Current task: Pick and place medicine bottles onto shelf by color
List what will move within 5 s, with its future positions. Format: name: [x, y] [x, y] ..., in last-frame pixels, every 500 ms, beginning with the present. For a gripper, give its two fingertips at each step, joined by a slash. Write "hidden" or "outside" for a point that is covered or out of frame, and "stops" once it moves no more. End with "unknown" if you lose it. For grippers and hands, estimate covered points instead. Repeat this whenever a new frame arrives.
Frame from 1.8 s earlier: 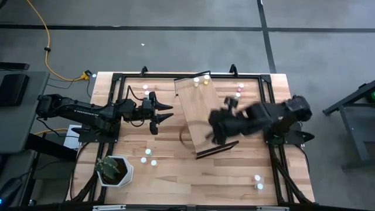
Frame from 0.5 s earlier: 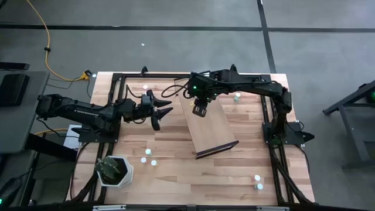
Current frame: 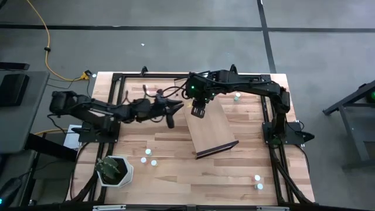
robot's left gripper: [183, 102]/[184, 105] [189, 101]/[189, 101] [190, 102]/[190, 102] [191, 103]/[191, 103] [178, 96]/[178, 96] [169, 93]/[169, 93] stops
robot's right gripper: [194, 106]/[195, 102] [194, 106]/[195, 102] [193, 106]/[194, 102] [189, 103]/[191, 99] [188, 93]/[190, 89] [186, 86]/[188, 83] [187, 86]/[189, 83] [186, 86]/[189, 83] [186, 87]/[189, 82] [188, 83]/[191, 77] [193, 86]/[196, 79]

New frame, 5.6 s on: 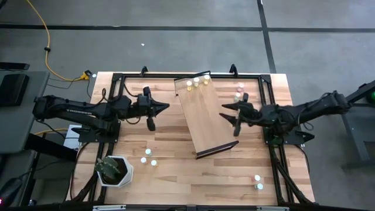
robot's left gripper: [170, 105]/[170, 105] [168, 99]/[168, 99] [176, 105]/[176, 109] [173, 131]/[170, 142] [167, 152]/[162, 162] [170, 144]/[166, 155] [175, 120]/[173, 131] [178, 95]/[179, 106] [171, 93]/[173, 104] stops
robot's right gripper: [219, 113]/[221, 106] [221, 111]/[223, 104] [223, 103]/[227, 96] stops

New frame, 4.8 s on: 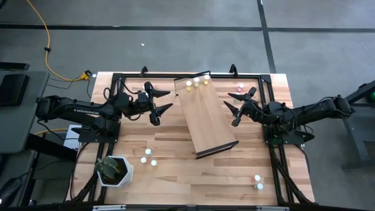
robot's left gripper: [171, 92]/[173, 103] [171, 93]/[173, 104] [171, 93]/[173, 104] [172, 95]/[174, 105] [172, 95]/[174, 106] [174, 101]/[174, 111] [187, 113]/[186, 123] [164, 140]/[161, 151] [160, 155]/[156, 166] [157, 159]/[153, 169] [155, 159]/[152, 169]

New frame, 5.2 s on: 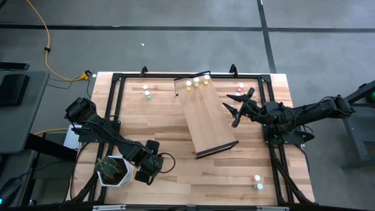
robot's left gripper: [155, 159]/[152, 169] [156, 159]/[153, 169] [156, 160]/[154, 167] [157, 160]/[155, 164] [168, 146]/[166, 150] [178, 96]/[178, 100] [177, 80]/[178, 84] [178, 84]/[180, 88] stops

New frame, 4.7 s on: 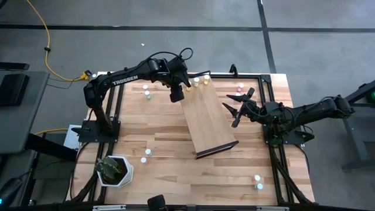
robot's left gripper: [180, 84]/[181, 89] [180, 85]/[181, 90] [180, 83]/[182, 91] [184, 74]/[186, 82] [182, 66]/[186, 73] [171, 88]/[174, 97] [172, 92]/[174, 101] stops
robot's right gripper: [222, 103]/[226, 96] [222, 103]/[226, 96] [222, 103]/[226, 96] [222, 103]/[226, 96] [222, 103]/[226, 96] [223, 101]/[226, 94] [242, 77]/[249, 76] [243, 81]/[249, 80] [240, 83]/[246, 84] stops

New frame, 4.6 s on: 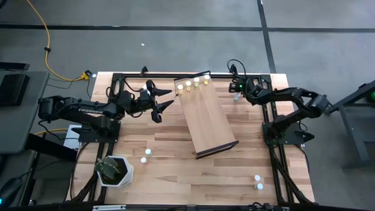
robot's right gripper: [238, 84]/[244, 84] [239, 84]/[243, 84] [239, 82]/[243, 82] [229, 81]/[232, 80] [206, 90]/[208, 87] [184, 97]/[186, 94] [182, 100]/[184, 97] [182, 100]/[183, 97] [182, 101]/[183, 97] [181, 99]/[183, 96] [181, 100]/[184, 94]

